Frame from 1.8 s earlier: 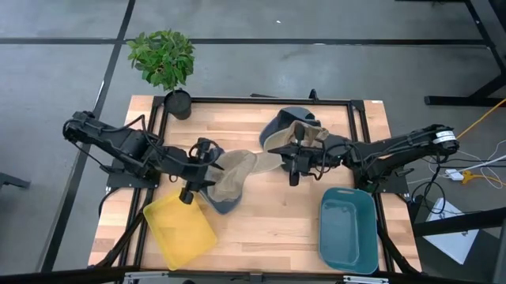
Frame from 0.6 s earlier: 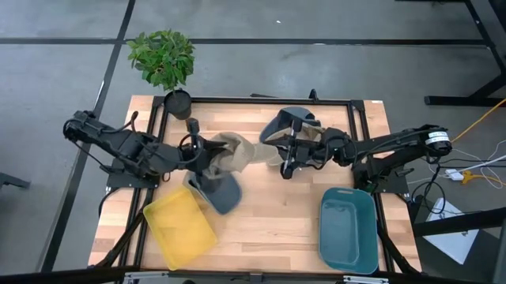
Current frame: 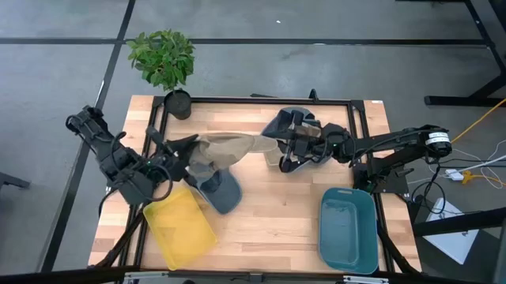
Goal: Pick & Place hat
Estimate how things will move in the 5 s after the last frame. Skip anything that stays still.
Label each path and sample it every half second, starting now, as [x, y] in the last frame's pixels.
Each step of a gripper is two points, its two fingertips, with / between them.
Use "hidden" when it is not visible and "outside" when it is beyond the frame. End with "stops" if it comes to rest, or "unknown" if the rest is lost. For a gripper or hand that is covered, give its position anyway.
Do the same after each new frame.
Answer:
beige baseball cap: [226, 151] [226, 158] [225, 165] [225, 172] [223, 171] [222, 171] [222, 169] [223, 166] [233, 154] [247, 151] [266, 164]
robot's left gripper: [198, 136]/[199, 137] [198, 137]/[198, 137] [195, 135]/[196, 135] [213, 151]/[213, 152] [226, 155]/[226, 156] [228, 152]/[228, 152] [228, 147]/[228, 148] [227, 141]/[226, 145] [218, 127]/[218, 138] [203, 139]/[202, 151] [208, 159]/[206, 169]
robot's right gripper: [263, 134]/[263, 134] [263, 136]/[263, 134] [261, 145]/[262, 133] [261, 157]/[261, 139] [252, 164]/[249, 146] [234, 171]/[229, 154] [226, 166]/[223, 155] [225, 160]/[225, 160] [233, 147]/[233, 147] [251, 141]/[251, 141] [263, 160]/[263, 160]

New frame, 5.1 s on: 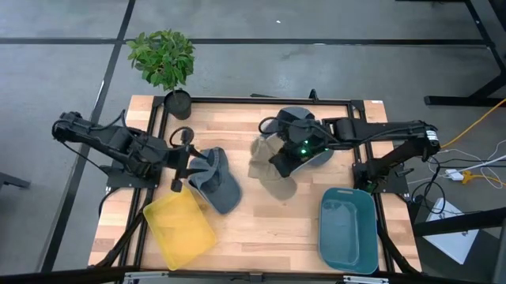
beige baseball cap: [271, 168] [300, 184] [331, 211] [337, 218] [348, 218] [352, 218] [347, 222] [342, 223] stops
robot's left gripper: [211, 161]/[209, 170] [220, 161]/[219, 170] [228, 157]/[228, 166] [234, 155]/[234, 163] [234, 155]/[234, 163] [235, 155]/[235, 162] [235, 155]/[234, 162] [235, 155]/[234, 162] [235, 155]/[235, 162] [243, 162]/[243, 168] [261, 165]/[260, 169]
robot's right gripper: [271, 160]/[271, 160] [300, 171]/[301, 171] [329, 194]/[329, 194] [333, 205]/[333, 205] [353, 204]/[353, 204] [355, 205]/[356, 205] [348, 210]/[353, 209] [338, 205]/[350, 202] [309, 173]/[318, 167] [290, 159]/[299, 150] [279, 180]/[286, 170]

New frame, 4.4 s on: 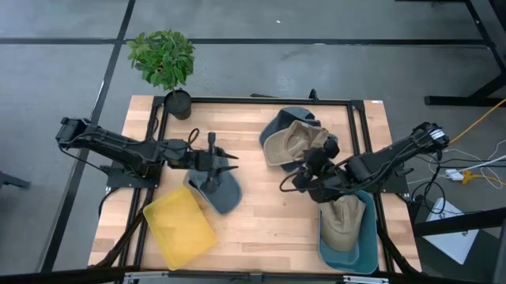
beige baseball cap: [296, 144] [296, 144] [296, 144] [296, 144] [296, 143] [296, 143] [290, 139] [275, 128] [263, 117] [254, 114] [247, 112]
robot's left gripper: [239, 159]/[239, 167] [260, 165]/[259, 169] [267, 160]/[267, 164] [272, 159]/[271, 168] [274, 160]/[274, 170] [277, 161]/[277, 170] [278, 162]/[278, 163] [260, 151]/[260, 152] [233, 131]/[233, 132] [219, 127]/[220, 127] [218, 136]/[218, 136]
robot's right gripper: [294, 159]/[302, 150] [279, 172]/[286, 163] [282, 191]/[287, 179] [281, 184]/[286, 173] [280, 182]/[285, 171] [279, 181]/[284, 170] [278, 180]/[284, 169] [277, 174]/[284, 164] [278, 158]/[288, 149] [284, 137]/[295, 131] [251, 156]/[257, 145]

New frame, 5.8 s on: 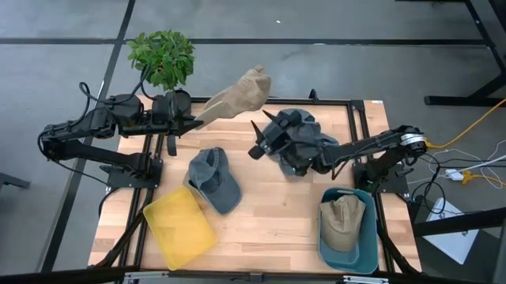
beige baseball cap: [238, 97] [237, 94] [236, 94] [234, 110] [232, 135] [252, 163] [248, 163] [240, 153] [246, 152] [252, 158] [254, 160]
robot's left gripper: [204, 121]/[204, 121] [204, 121]/[204, 122] [205, 122]/[205, 123] [204, 126]/[204, 126] [198, 149]/[198, 150] [199, 129]/[199, 138] [209, 131]/[208, 145] [226, 147]/[222, 161] [237, 142]/[234, 158] [250, 148]/[244, 167] [260, 147]/[256, 165]
robot's right gripper: [252, 119]/[263, 110] [252, 102]/[263, 93] [250, 96]/[257, 90] [247, 110]/[248, 108] [242, 151]/[243, 150] [255, 166]/[256, 165] [256, 167]/[257, 166] [255, 157]/[255, 156] [251, 149]/[251, 148] stops

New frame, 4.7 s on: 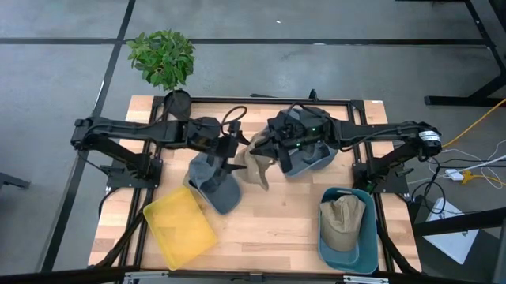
beige baseball cap: [342, 223] [342, 223] [342, 223] [342, 223] [342, 223] [342, 223] [342, 223] [342, 223] [341, 222] [332, 217] [311, 207]
beige baseball cap: [255, 160] [253, 159] [251, 158] [236, 164] [236, 167] [240, 173] [242, 182] [244, 187] stops
teal plastic bin: [349, 230] [349, 230] [349, 230] [349, 230] [349, 230] [349, 230] [349, 230] [349, 230] [348, 229] [339, 223] [318, 211]
robot's left gripper: [256, 148]/[250, 167] [259, 150]/[256, 161] [254, 157]/[254, 157] [232, 162]/[232, 162] [232, 164]/[232, 164] [236, 172]/[236, 172] [239, 187]/[239, 187] stops
robot's right gripper: [250, 151]/[250, 150] [250, 151]/[250, 149] [253, 156]/[252, 154] [270, 156]/[270, 150] [276, 168]/[275, 162] [282, 172]/[280, 166] [311, 194]/[313, 189] [338, 206]/[341, 201] [336, 200]/[340, 195] [320, 193]/[324, 188] [294, 186]/[297, 182]

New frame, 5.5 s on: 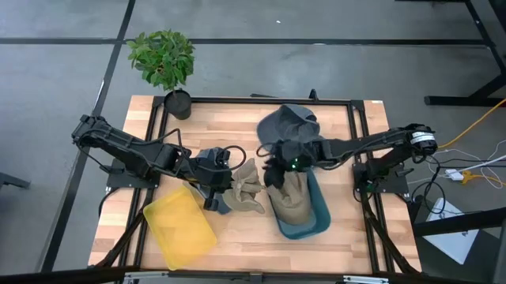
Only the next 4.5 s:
beige baseball cap: [244, 188] [249, 187] [247, 147] [250, 142] [247, 140] [247, 140] [250, 145] [264, 159] [292, 189] [295, 194]
robot's left gripper: [240, 186]/[240, 187] [244, 185]/[244, 185] [244, 149]/[244, 150] [245, 142]/[245, 142] [243, 140]/[243, 141] [243, 141]/[244, 142] [245, 145]/[245, 146] [243, 155]/[244, 160] [243, 164]/[243, 173] [243, 164]/[243, 173]
robot's right gripper: [262, 167]/[265, 163] [263, 159]/[264, 153] [263, 163]/[264, 155] [248, 155]/[250, 148] [246, 150]/[248, 143] [241, 147]/[244, 140] [242, 145]/[243, 142] [261, 149]/[261, 149] [294, 180]/[294, 179] [311, 189]/[311, 188]

